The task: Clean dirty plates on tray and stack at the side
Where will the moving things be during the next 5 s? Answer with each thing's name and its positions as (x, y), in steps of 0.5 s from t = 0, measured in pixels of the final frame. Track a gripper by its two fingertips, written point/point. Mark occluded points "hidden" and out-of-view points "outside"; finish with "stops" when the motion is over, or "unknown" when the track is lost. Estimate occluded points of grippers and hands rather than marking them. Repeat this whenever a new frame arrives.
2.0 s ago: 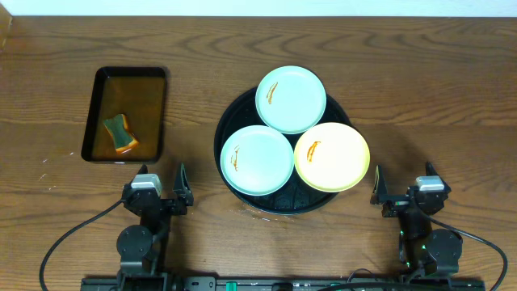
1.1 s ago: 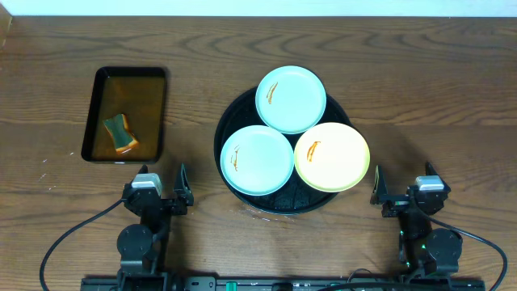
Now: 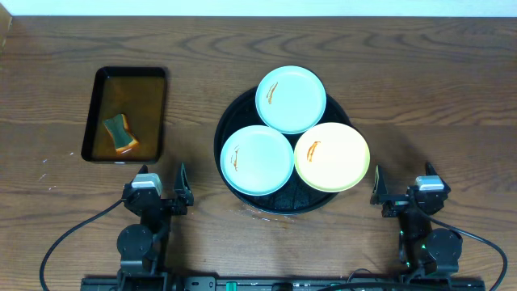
green and orange sponge: (120, 133) (120, 133) (120, 133) hidden (120, 133) (120, 133) (120, 133) (120, 133) (117, 122) (109, 100) (99, 61)
robot's left gripper: (148, 167)/(180, 165) (162, 163)/(191, 164) (188, 159)/(203, 172) (137, 147)/(174, 134) (117, 114)/(148, 98) (110, 142)/(136, 126) (108, 137)/(133, 122) (116, 138)/(130, 130) (119, 120)/(121, 119) (118, 111)/(119, 110) (97, 60)/(99, 59)

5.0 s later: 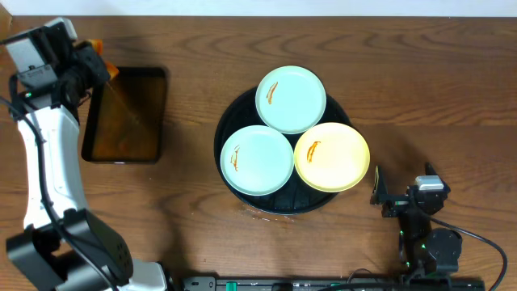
green and orange sponge: (99, 61) (95, 52) (95, 53) (95, 54) (95, 54) (96, 55) (96, 59) (97, 62) (118, 98) (87, 42) (113, 67)
robot's left gripper: (97, 60)/(99, 59) (92, 52)/(94, 51) (92, 52)/(94, 51) (93, 54)/(95, 53) (94, 55)/(95, 54) (95, 56)/(96, 56) (95, 57)/(97, 56) (95, 57)/(96, 56) (118, 101)/(119, 100) (88, 44)/(90, 44) (105, 57)/(107, 56)

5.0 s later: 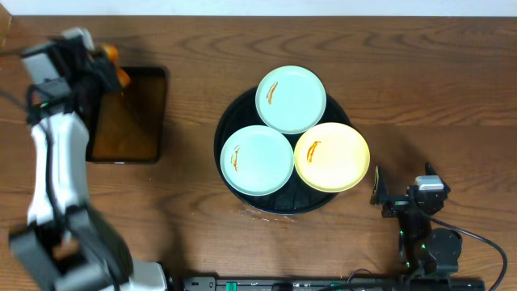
green and orange sponge: (113, 67) (126, 97) (92, 47) (80, 35) (106, 71) (85, 45) (110, 80) (125, 79) (175, 86) (209, 115) (240, 151)
robot's left gripper: (105, 57)/(107, 56) (126, 100)/(127, 100) (63, 19)/(65, 19) (94, 58)/(96, 57) (119, 90)/(120, 89) (69, 24)/(71, 24) (69, 23)/(72, 23) (101, 85)/(103, 84) (151, 73)/(153, 72) (262, 141)/(263, 141) (242, 157)/(264, 154)

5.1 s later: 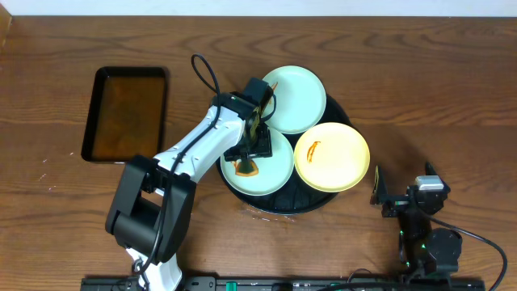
robot's left gripper: (240, 156)/(263, 153) (216, 124)/(246, 118) (197, 123)/(228, 112) (195, 131)/(226, 121) (195, 131)/(226, 121) (195, 131)/(226, 121) (195, 131)/(226, 121) (195, 131)/(226, 121) (192, 132)/(229, 119) (223, 149)/(249, 144) (231, 149)/(250, 146)
robot's right gripper: (378, 167)/(423, 164) (381, 159)/(429, 152) (349, 161)/(383, 134) (303, 111)/(317, 106) (290, 130)/(311, 130) (279, 141)/(291, 138) (280, 143)/(290, 140) (283, 145)/(288, 144) stops

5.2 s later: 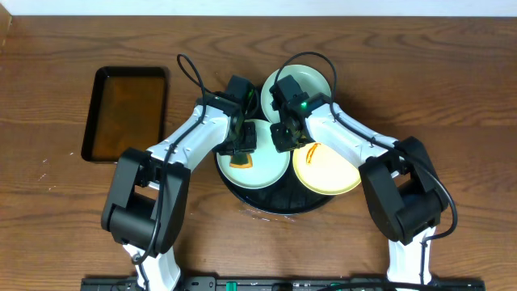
green and orange sponge: (242, 150) (246, 147) (249, 150) (239, 145) (230, 143) (231, 153) (230, 155) (228, 152) (227, 149) hidden hidden
robot's left gripper: (236, 149)/(247, 148) (245, 141)/(247, 141) (249, 150)/(251, 149) (221, 149)/(222, 149) (242, 136)/(243, 135) (238, 154)/(239, 154) (221, 140)/(222, 139) (247, 149)/(249, 148) (223, 148)/(224, 148) (209, 121)/(210, 121) (138, 94)/(139, 93)
robot's right gripper: (284, 143)/(285, 143) (284, 143)/(285, 143) (284, 143)/(285, 143) (284, 143)/(284, 143) (283, 142)/(283, 142) (283, 142)/(283, 142) (282, 143)/(283, 143) (282, 143)/(283, 143) (282, 143)/(283, 143) (280, 142)/(280, 142) (274, 136)/(274, 136)

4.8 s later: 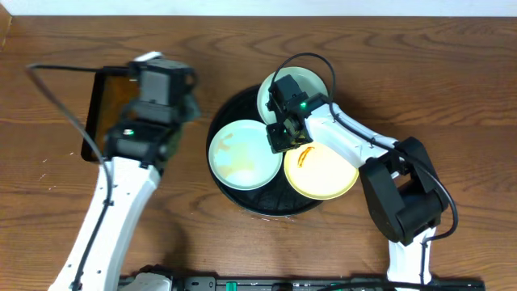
green and orange sponge: hidden hidden (124, 111) (127, 115) (127, 116) (128, 119) (128, 119) (128, 119) (131, 116) (148, 108) (167, 104)
light green plate: (246, 154) (249, 137) (261, 114) (257, 98) (262, 104) (262, 123) (367, 85) (407, 98) (423, 103) stops
robot's left gripper: (165, 96)/(167, 96) (120, 104)/(122, 103) (111, 113)/(112, 112) (113, 117)/(114, 116) (113, 117)/(115, 116) (115, 120)/(116, 119) (115, 120)/(116, 119) (115, 121)/(116, 120) (121, 121)/(122, 120) (131, 115)/(132, 114) (169, 96)/(170, 96)
robot's right gripper: (277, 144)/(277, 144) (285, 122)/(285, 122) (293, 99)/(293, 99) (274, 80)/(274, 80) (275, 87)/(275, 87) (293, 104)/(293, 104) (411, 94)/(411, 94) (423, 101)/(432, 108) (306, 86)/(335, 92) (304, 92)/(329, 98) (310, 105)/(324, 111)

